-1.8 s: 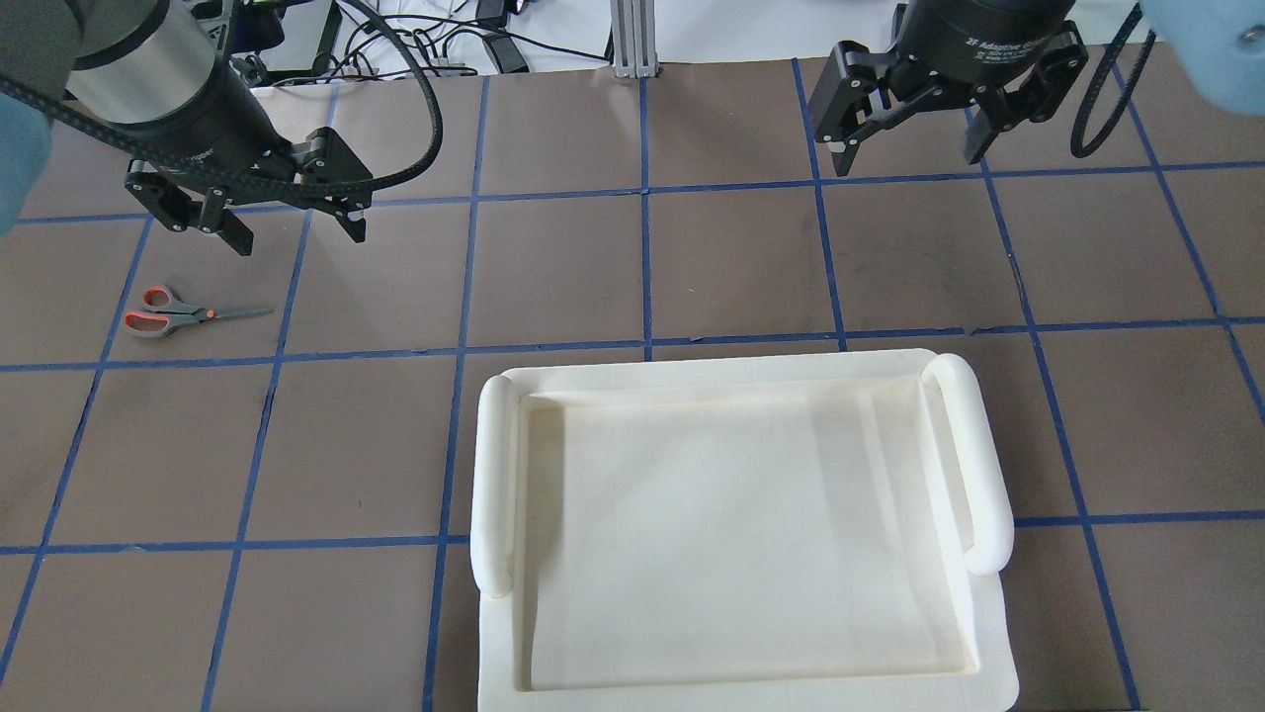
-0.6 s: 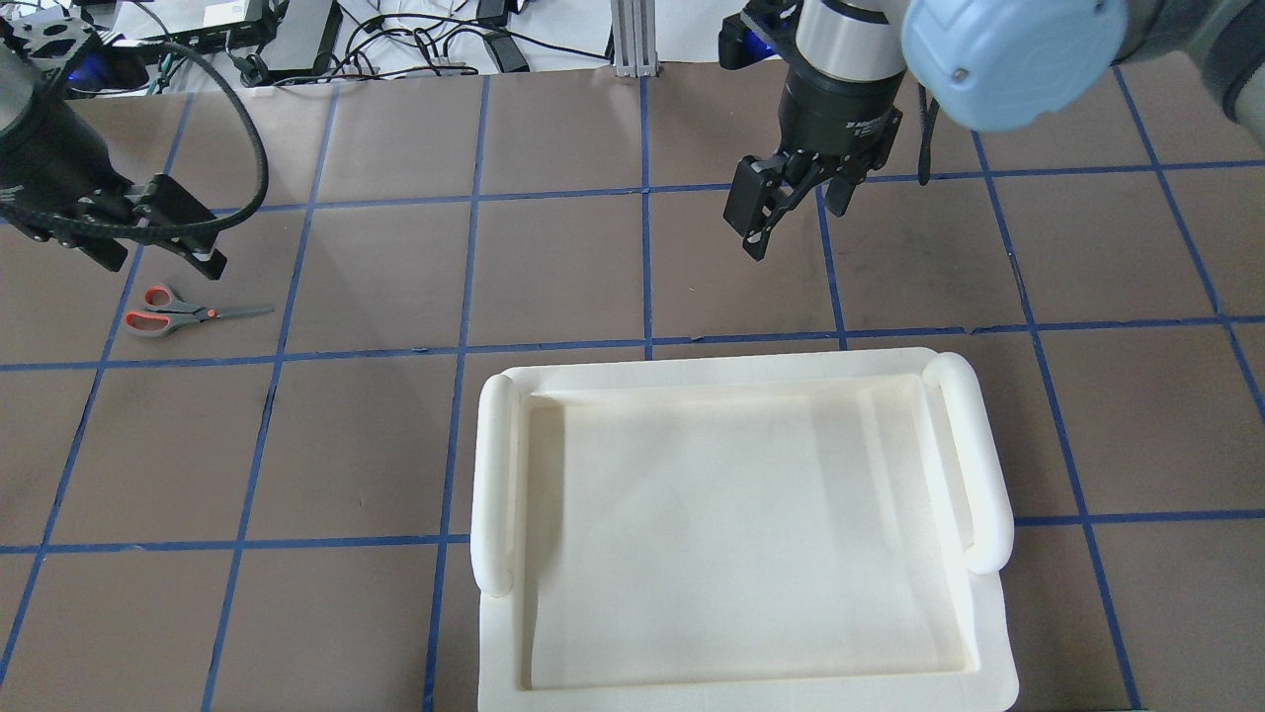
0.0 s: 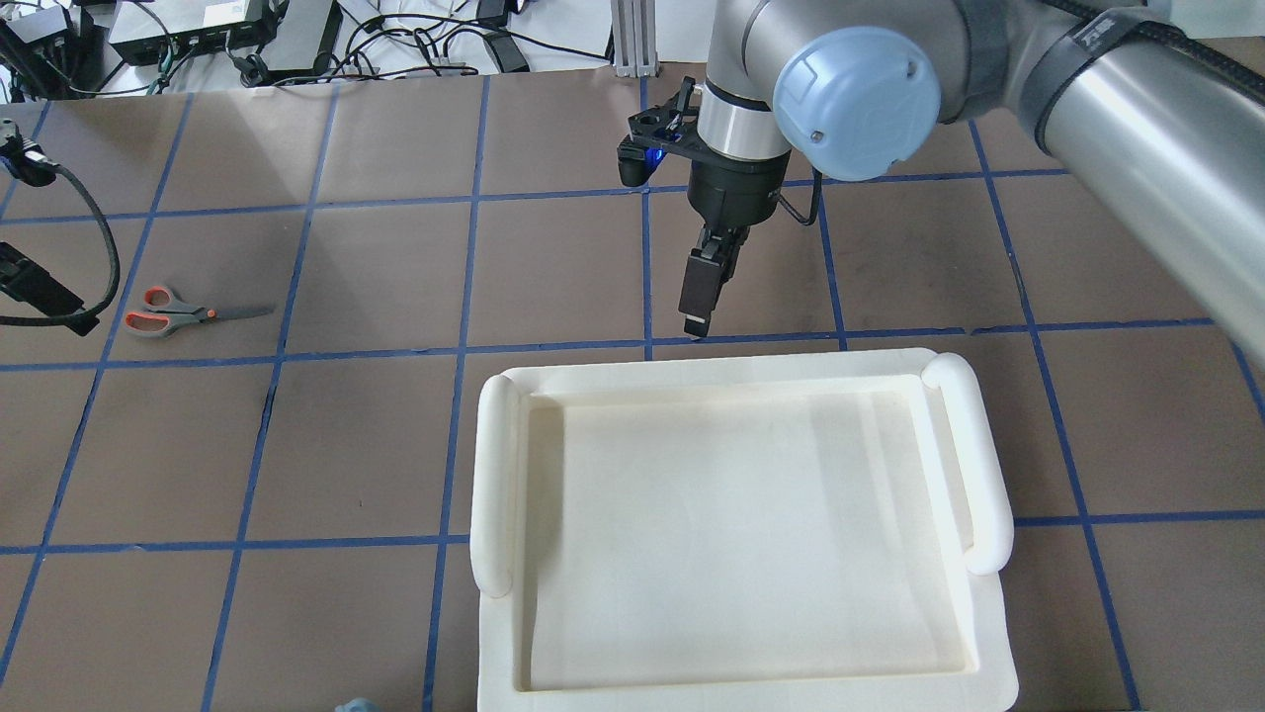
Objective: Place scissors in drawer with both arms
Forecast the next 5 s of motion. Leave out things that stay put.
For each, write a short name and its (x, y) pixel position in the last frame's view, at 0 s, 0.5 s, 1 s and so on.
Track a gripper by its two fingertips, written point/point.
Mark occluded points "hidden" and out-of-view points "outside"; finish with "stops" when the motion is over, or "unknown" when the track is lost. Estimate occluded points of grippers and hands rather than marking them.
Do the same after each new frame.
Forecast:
orange-handled scissors: (190, 312) (190, 312) (190, 312) (190, 312) (190, 312) (190, 312) (190, 312) (190, 309) (189, 305) (184, 293) (181, 264)
wooden drawer with white handle: hidden hidden hidden hidden hidden hidden hidden hidden (695, 444) (697, 418) (695, 394)
robot's left gripper: (41, 294)/(95, 329) (81, 305)/(99, 356) (136, 297)/(137, 353) (157, 289)/(154, 341) (180, 281)/(173, 334) (193, 286)/(186, 337) (196, 289)/(189, 336) (198, 301)/(194, 327) (196, 303)/(193, 323) (192, 294)/(189, 314) (188, 259)/(183, 280)
robot's right gripper: (697, 330)/(723, 276) (701, 357)/(695, 302) (694, 376)/(681, 331) (702, 382)/(690, 339) (708, 400)/(695, 356) (709, 411)/(697, 367) (702, 401)/(693, 367) (691, 373)/(684, 344) (683, 344)/(676, 315) (695, 307)/(689, 278) (691, 288)/(686, 259)

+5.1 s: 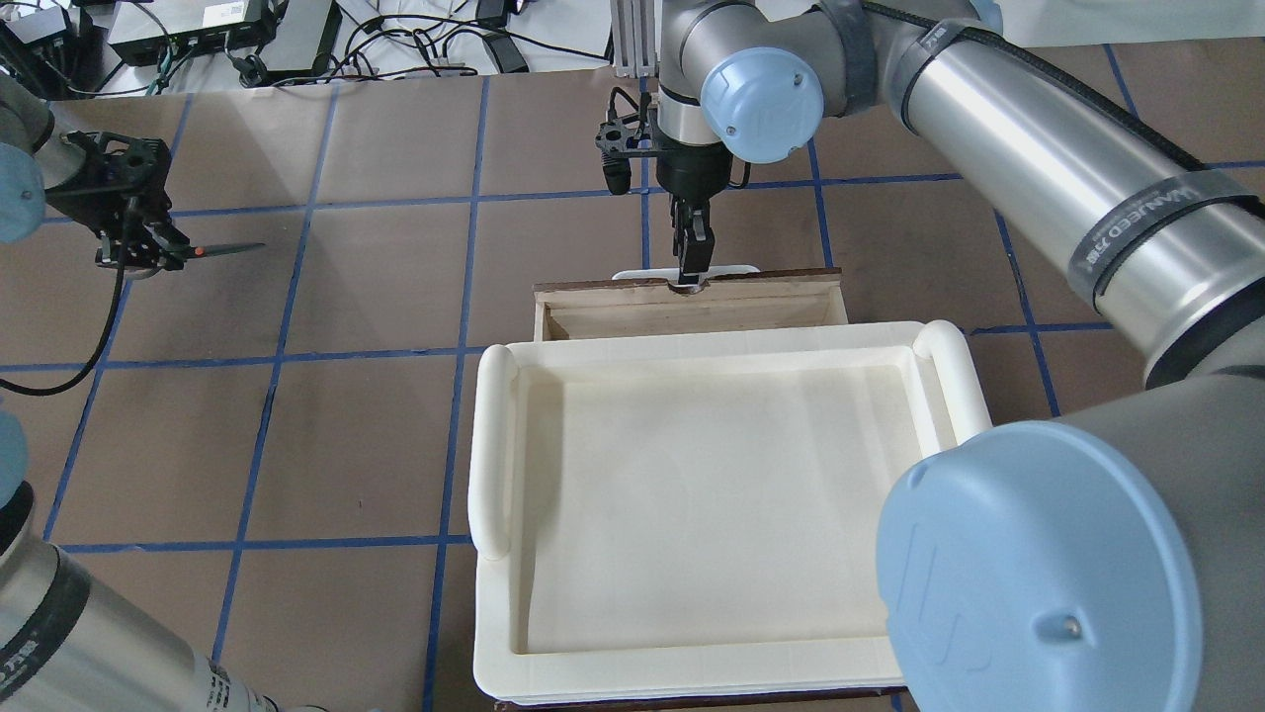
orange-handled scissors: (180, 253) (173, 228) (170, 205) (176, 198) (211, 193) (292, 190) (407, 224) (522, 258) (619, 290) (646, 313) (674, 335)
robot's left gripper: (188, 248)/(183, 269) (185, 223)/(178, 245) (178, 200)/(170, 224) (186, 188)/(177, 211) (206, 186)/(198, 209) (300, 184)/(295, 208) (424, 197)/(423, 221) (541, 232)/(547, 256) (625, 288)/(635, 312) (654, 319)/(665, 342) (676, 340)/(686, 364)
robot's right gripper: (689, 282)/(684, 253) (683, 267)/(678, 238) (681, 260)/(675, 226) (693, 224)/(695, 166) (781, 138)/(816, 67) (844, 155)/(943, 114) (863, 177)/(980, 164) (879, 170)/(1005, 159) stops

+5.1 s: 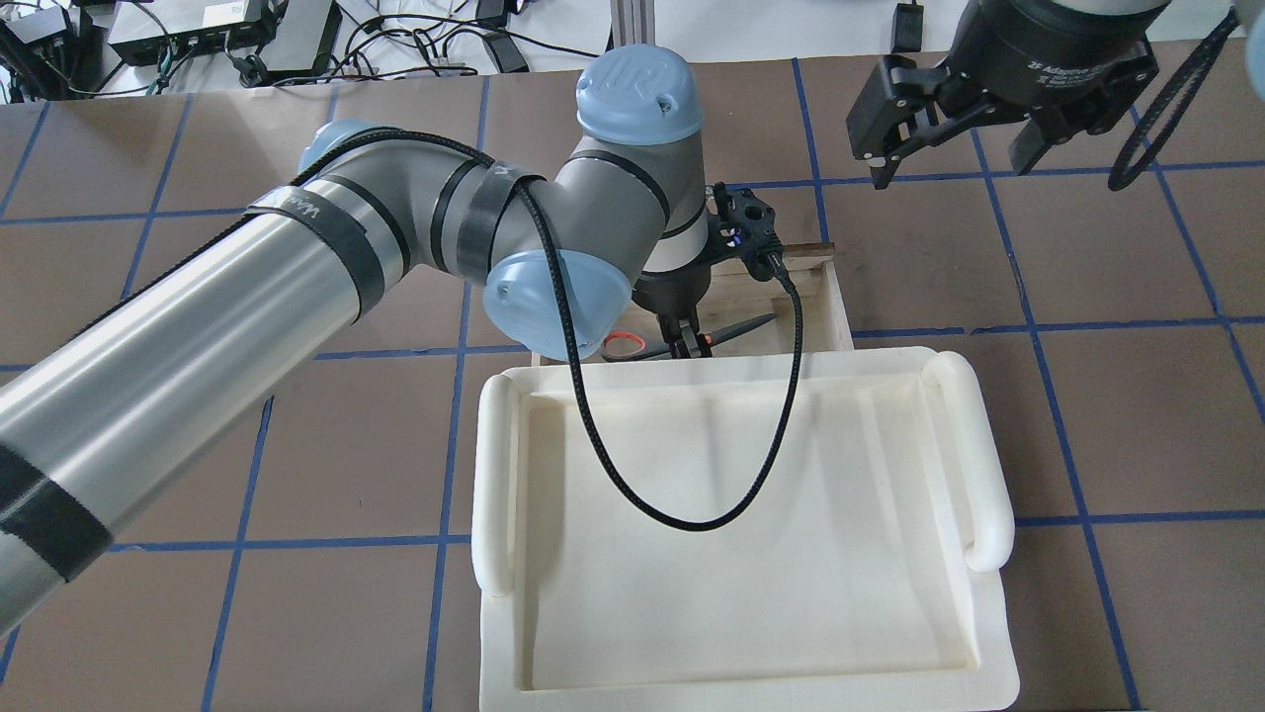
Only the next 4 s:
robot's left gripper: (678, 343)/(688, 367) (677, 336)/(695, 376) (663, 285)/(687, 333) (529, 190)/(569, 227) (360, 187)/(417, 209) (304, 198)/(380, 202) (293, 210)/(380, 205) (281, 207)/(380, 200) (265, 206)/(370, 199)

